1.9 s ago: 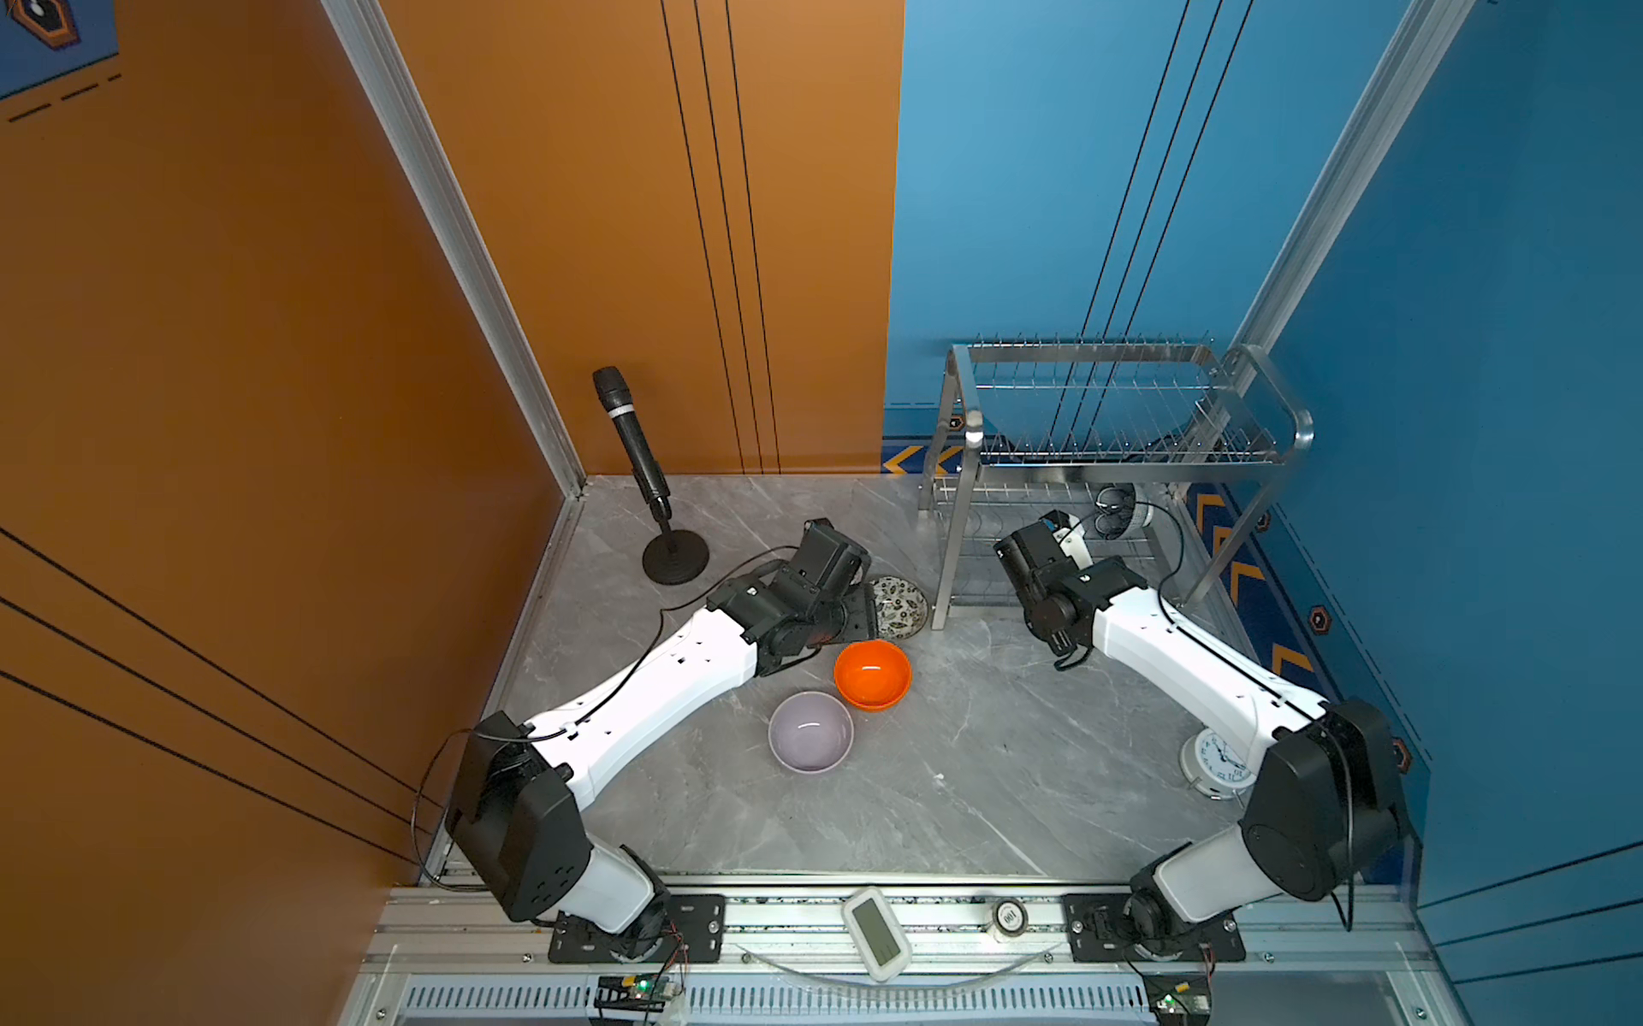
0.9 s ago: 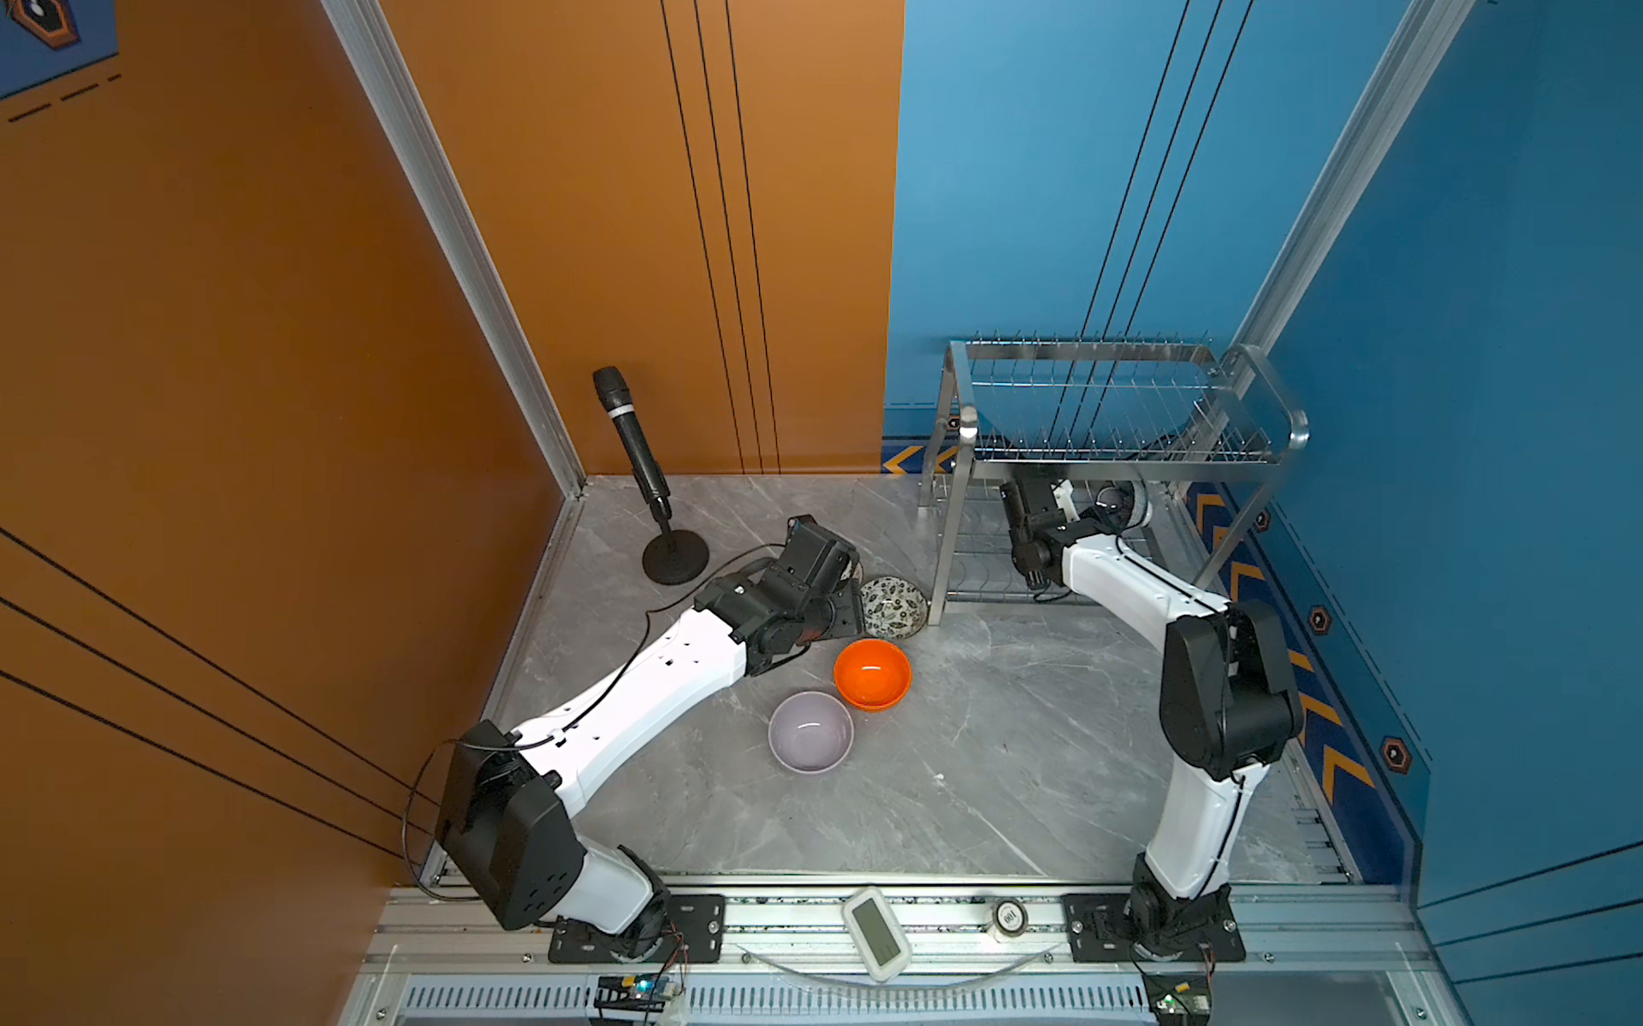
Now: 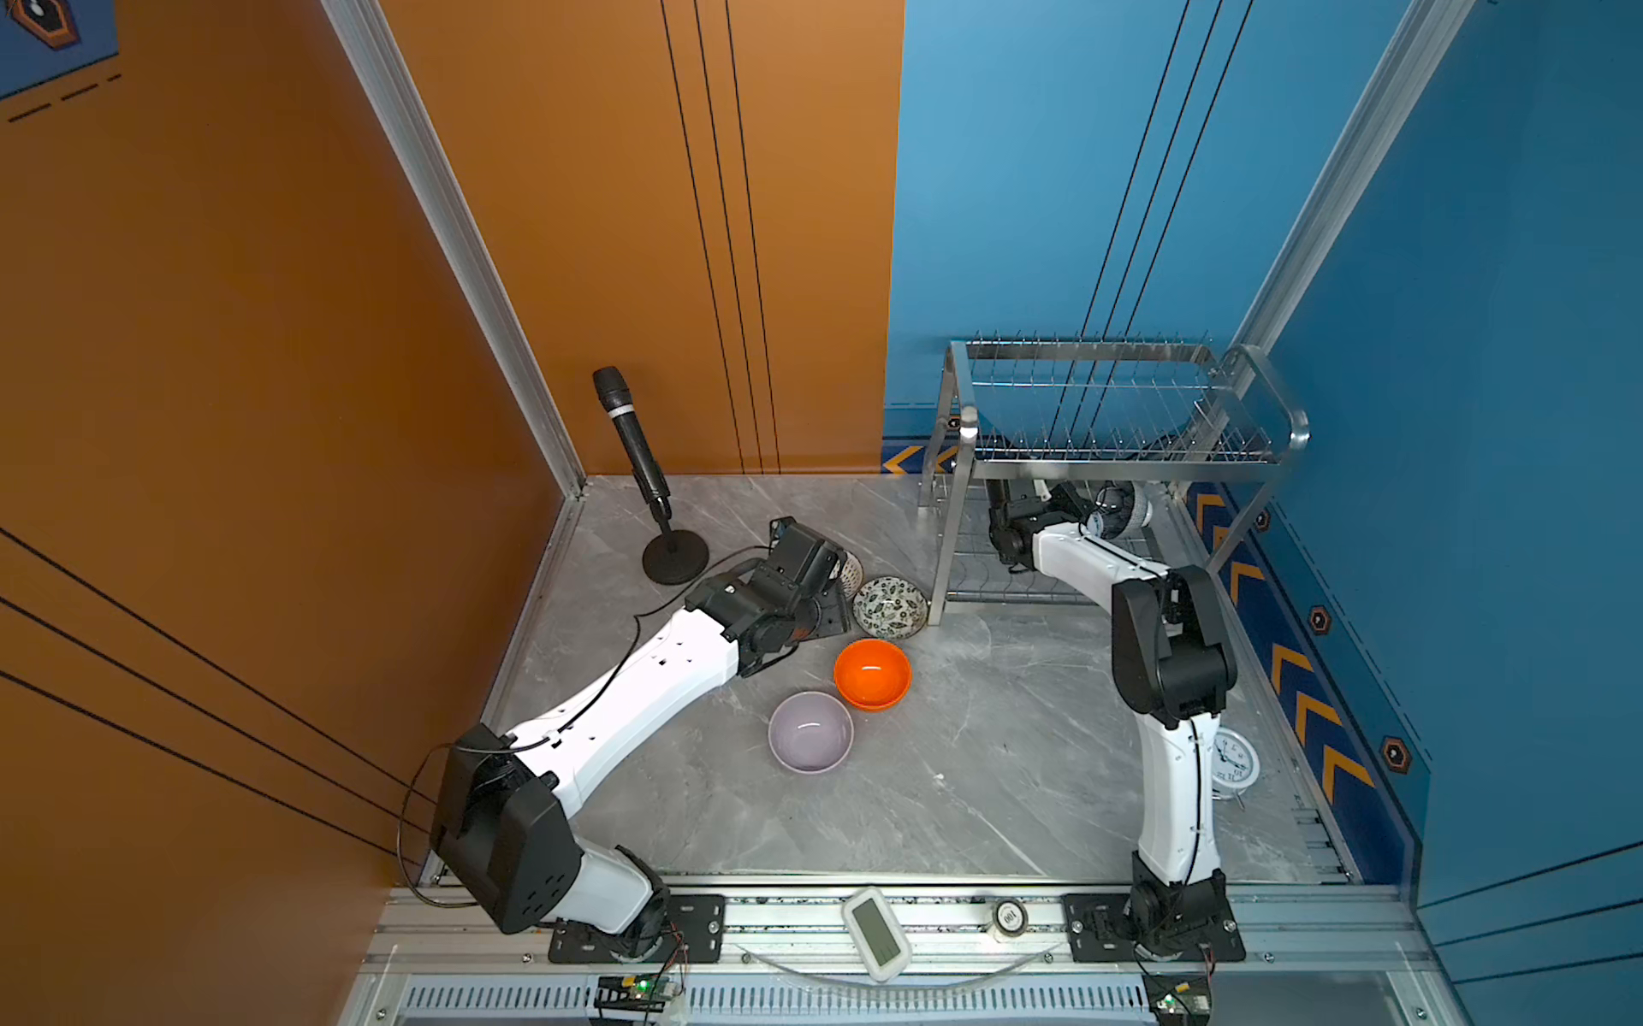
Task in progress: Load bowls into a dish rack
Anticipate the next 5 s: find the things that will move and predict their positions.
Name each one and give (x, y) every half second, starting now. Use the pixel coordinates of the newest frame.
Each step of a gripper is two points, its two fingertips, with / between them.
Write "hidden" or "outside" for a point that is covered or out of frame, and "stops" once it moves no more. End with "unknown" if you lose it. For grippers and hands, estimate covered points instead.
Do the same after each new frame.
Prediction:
robot's right gripper: (1091, 505)/(1091, 504) (1088, 487)/(1089, 486) (1086, 471)/(1086, 470) (1094, 471)/(1095, 470) (1107, 471)/(1107, 470) (1101, 478)/(1102, 477) (1090, 482)/(1091, 482) (1090, 486)/(1093, 482) (1086, 489)/(1093, 480) (1075, 496)/(1090, 479) (1072, 505)/(1090, 483)

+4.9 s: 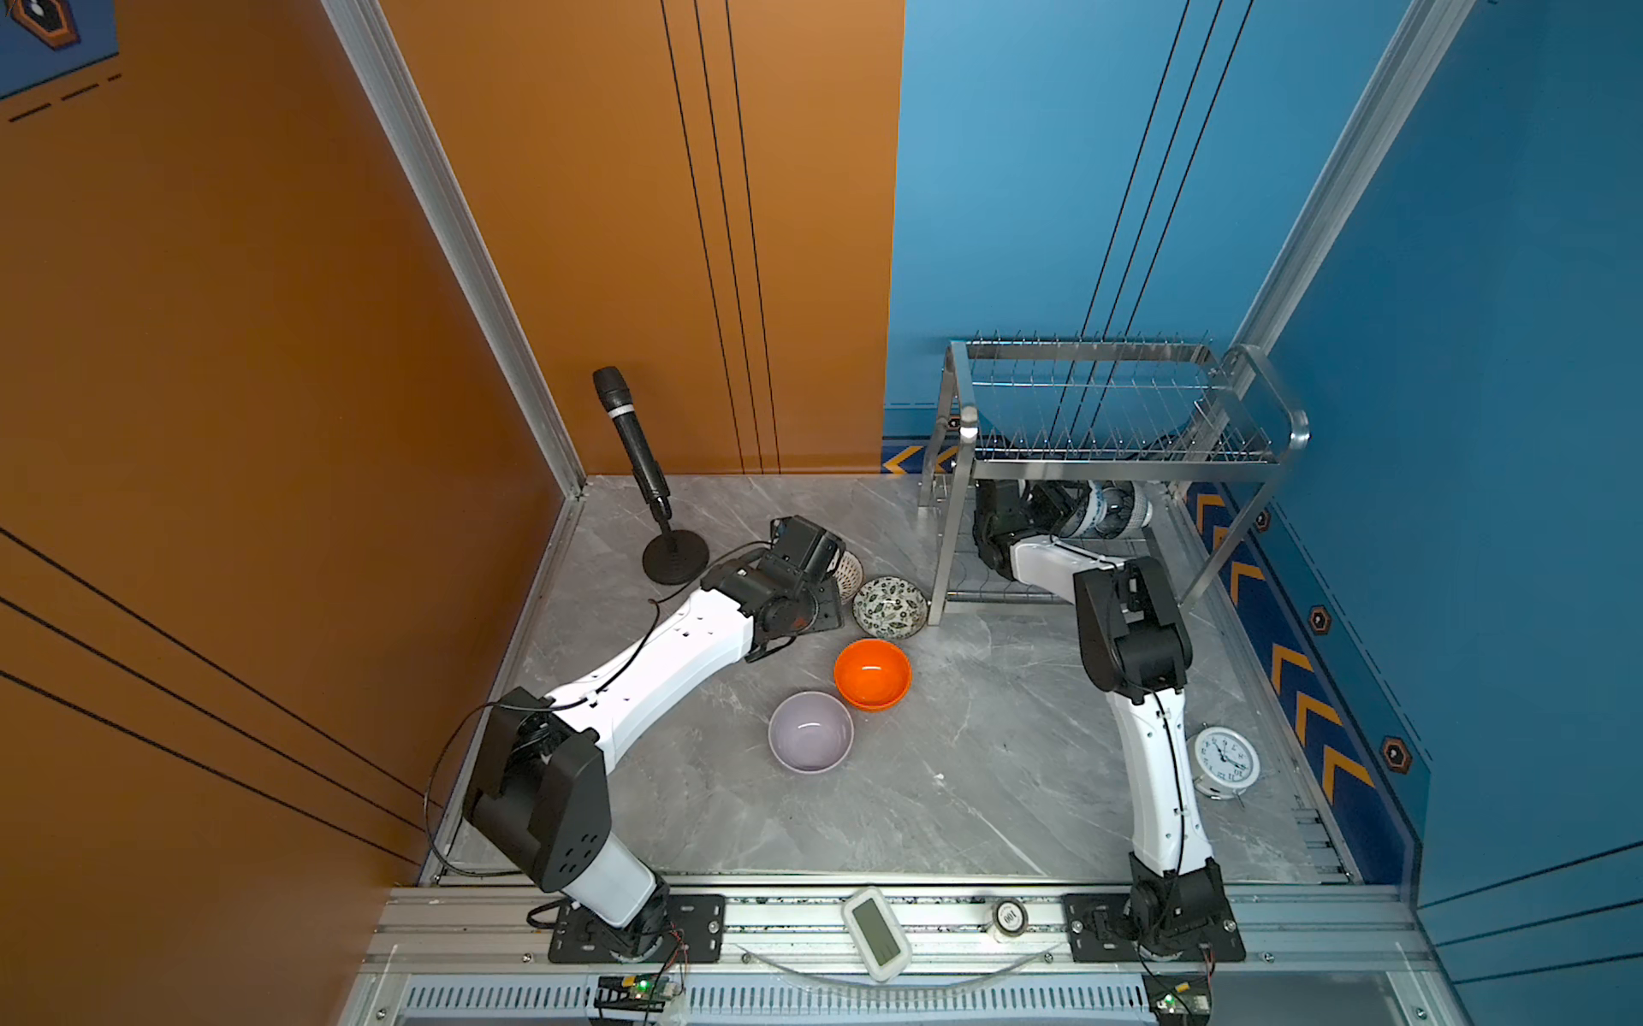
robot's left gripper: (790, 615)/(832, 607) (799, 618)/(841, 611) (808, 622)/(852, 616) (808, 621)/(852, 615) (766, 642)/(810, 633) (727, 689)/(772, 681) (723, 734)/(772, 729) (742, 733)/(786, 729) (760, 732)/(787, 730) (779, 736)/(781, 736) (777, 731)/(780, 731)
robot's right gripper: (1071, 510)/(1089, 487) (1073, 509)/(1098, 484) (1084, 515)/(1115, 494) (1089, 533)/(1126, 513) (1082, 565)/(1127, 549) (1032, 602)/(1086, 592) (1003, 631)/(1066, 633) (993, 650)/(1047, 663) stops

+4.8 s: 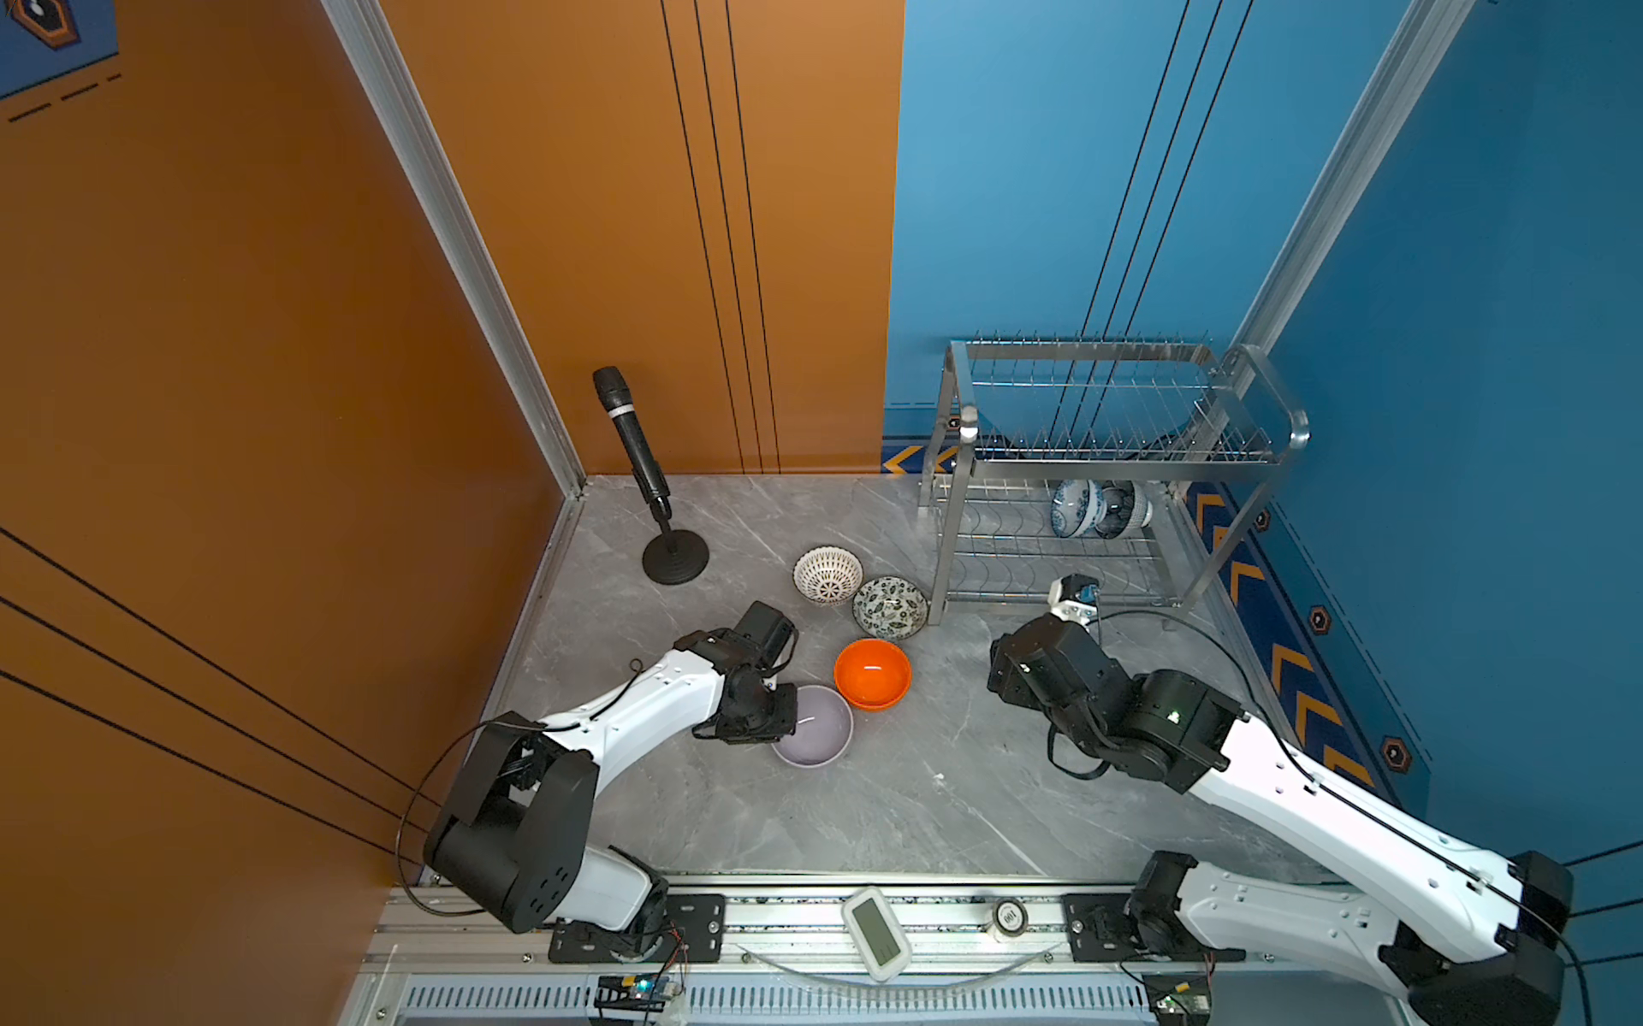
lilac bowl: (811, 723) (819, 698) (827, 675) (834, 678) (842, 680) (848, 683) (852, 685) (859, 681) (873, 675) (911, 668) (973, 652)
robot's left gripper: (779, 735)/(782, 735) (770, 719)/(773, 719) (792, 678)/(795, 678) (801, 681)/(804, 681) (808, 680)/(812, 681) (811, 683)/(814, 683) (812, 682)/(816, 683) (815, 677)/(819, 678) (827, 662)/(841, 663) (821, 655)/(858, 658) (787, 641)/(825, 641)
robot's right gripper: (994, 648)/(1045, 660) (958, 650)/(1006, 655) (902, 669)/(946, 666) (877, 688)/(915, 683) (881, 683)/(901, 682) (883, 680)/(897, 679) (886, 680)/(893, 679) (890, 675)/(897, 675) (911, 671)/(916, 671) (943, 672)/(947, 672) (1048, 657)/(1053, 657)

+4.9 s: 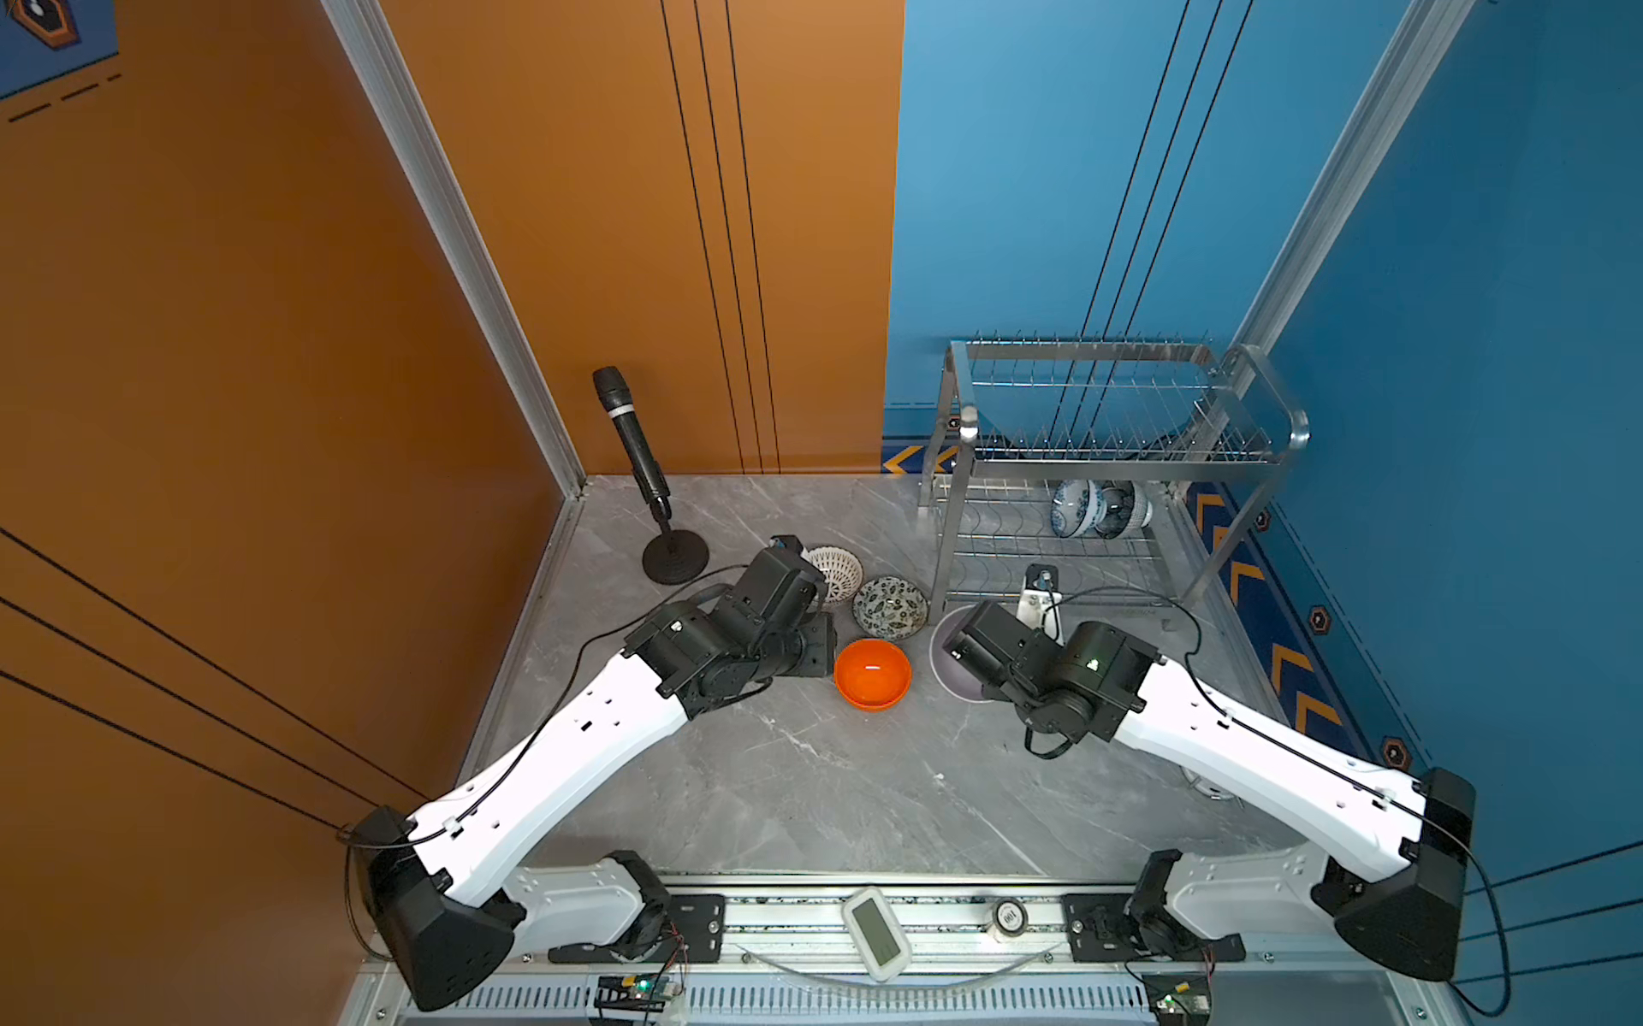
lilac bowl: (973, 652) hidden hidden hidden hidden hidden hidden hidden hidden (1042, 513) (1048, 509)
robot's left gripper: (797, 640)/(836, 640) (775, 648)/(813, 647) (773, 652)/(810, 650) (773, 652)/(810, 650) (771, 651)/(808, 648) (769, 651)/(806, 647) stops
robot's right gripper: (1020, 656)/(1024, 657) (1104, 642)/(1108, 642) (1142, 606)/(1147, 606) (1145, 584)/(1149, 583) (1138, 581)/(1141, 579) (1130, 562)/(1133, 560) (1113, 538)/(1115, 536) (1094, 517)/(1096, 515) (1087, 502)/(1089, 500) (1072, 488)/(1073, 486) (1062, 478)/(1064, 476)

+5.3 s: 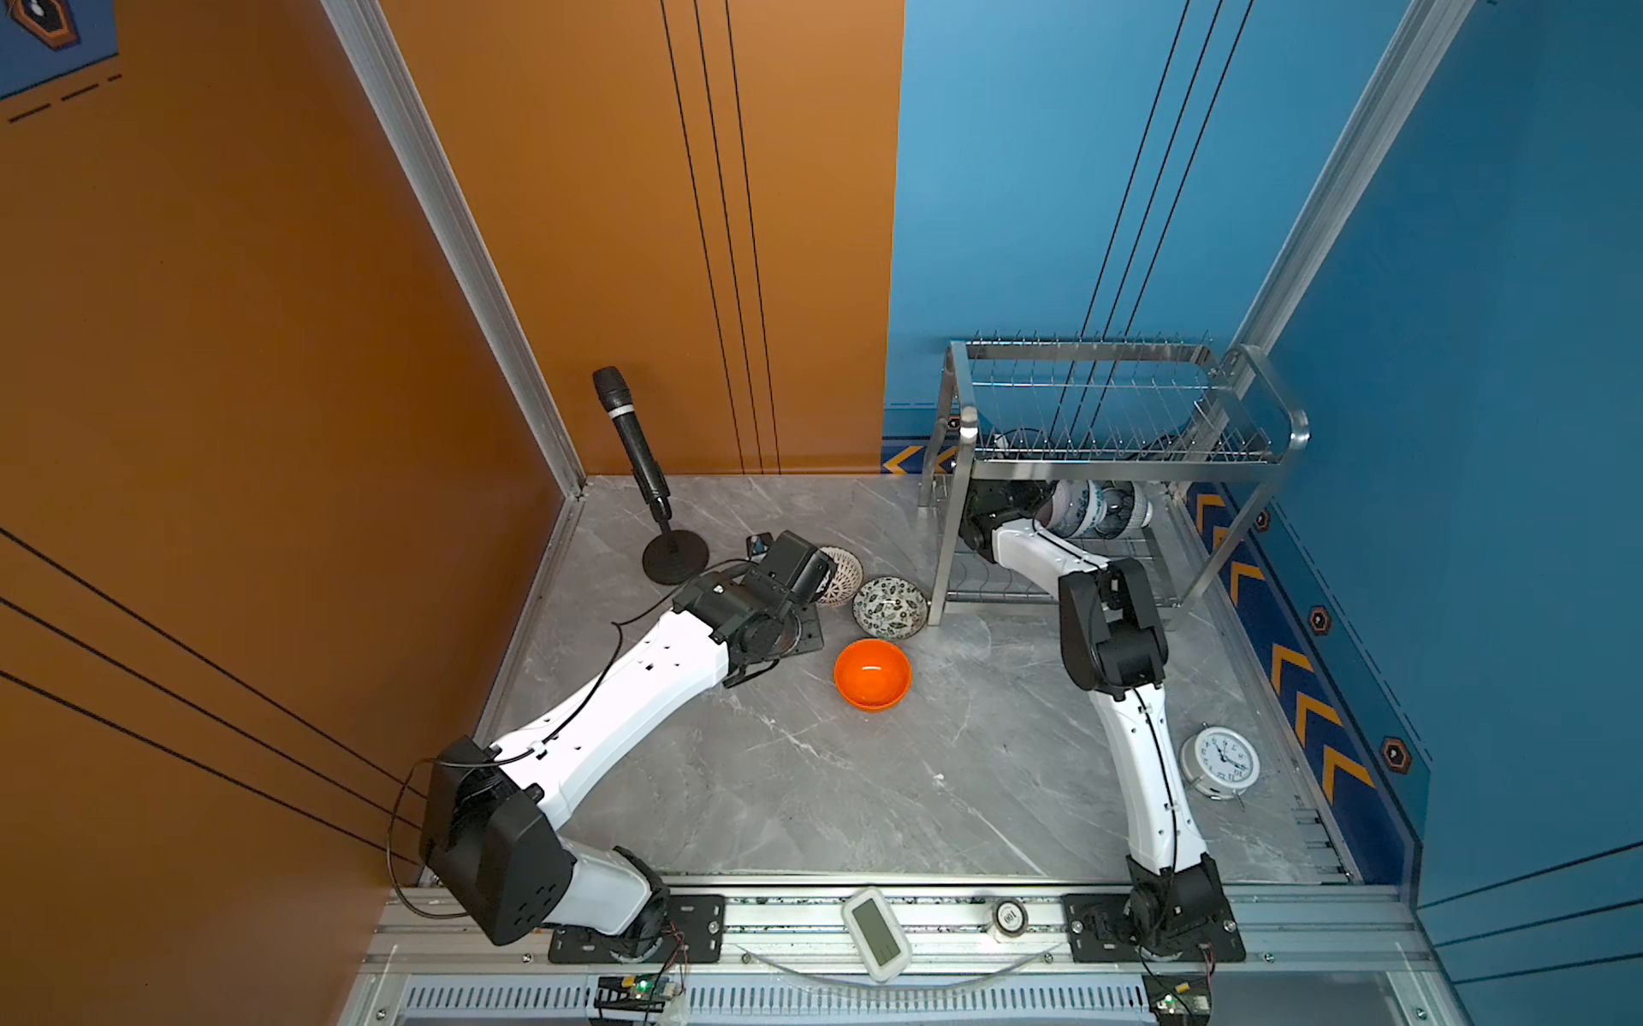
robot's right gripper: (1059, 474)/(1060, 472) (1058, 472)/(1059, 470) (1059, 474)/(1061, 473) (1059, 475)/(1060, 474) (1056, 476)/(1058, 473) (1040, 480)/(1045, 473) (1036, 484)/(1047, 470) (1032, 492)/(1048, 472) stops

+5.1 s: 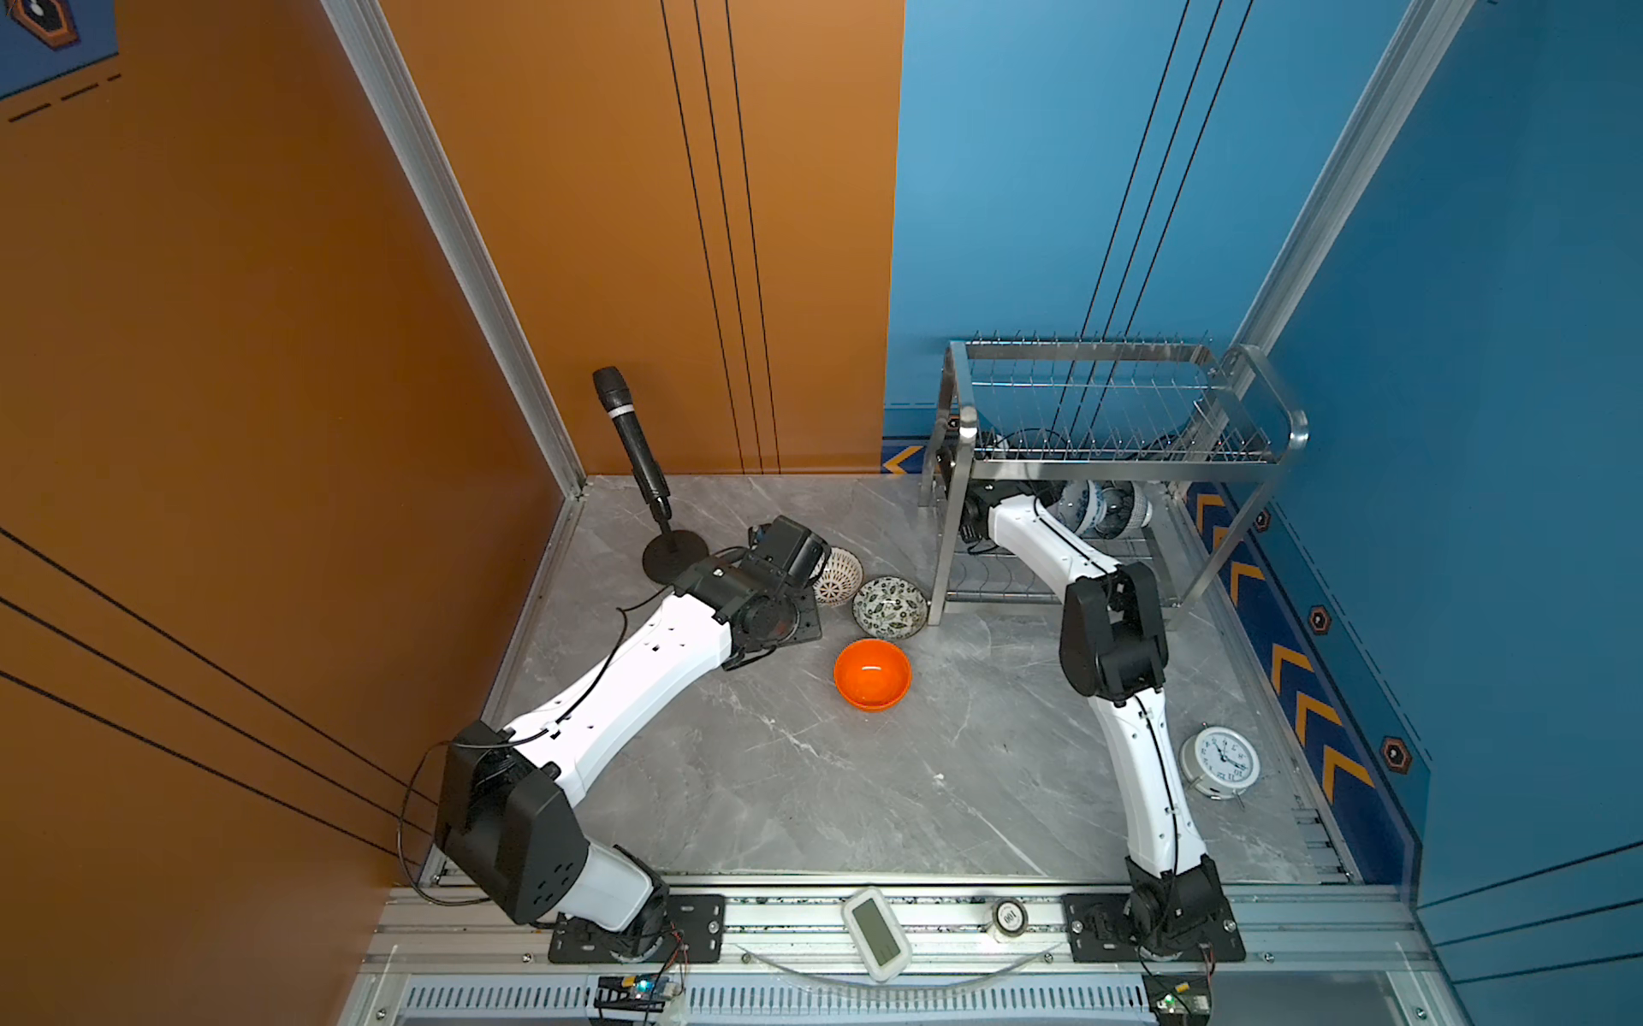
robot's left gripper: (772, 628)/(808, 620) (770, 629)/(806, 622) (767, 630)/(803, 622) (762, 635)/(799, 627) (759, 637)/(796, 630) (754, 643)/(791, 636) (758, 658)/(795, 651) (757, 674)/(802, 670) (788, 694)/(837, 693) (816, 694)/(856, 694) (832, 679)/(859, 679)
robot's right gripper: (1027, 500)/(1062, 479) (1018, 505)/(1062, 484) (1014, 517)/(1062, 497) (1011, 532)/(1060, 512) (1018, 549)/(1070, 531) (1032, 564)/(1086, 548) (1027, 591)/(1087, 577) (1039, 623)/(1105, 617) (1024, 667)/(1087, 668) (1014, 682)/(1074, 687) (1030, 685)/(1088, 694)

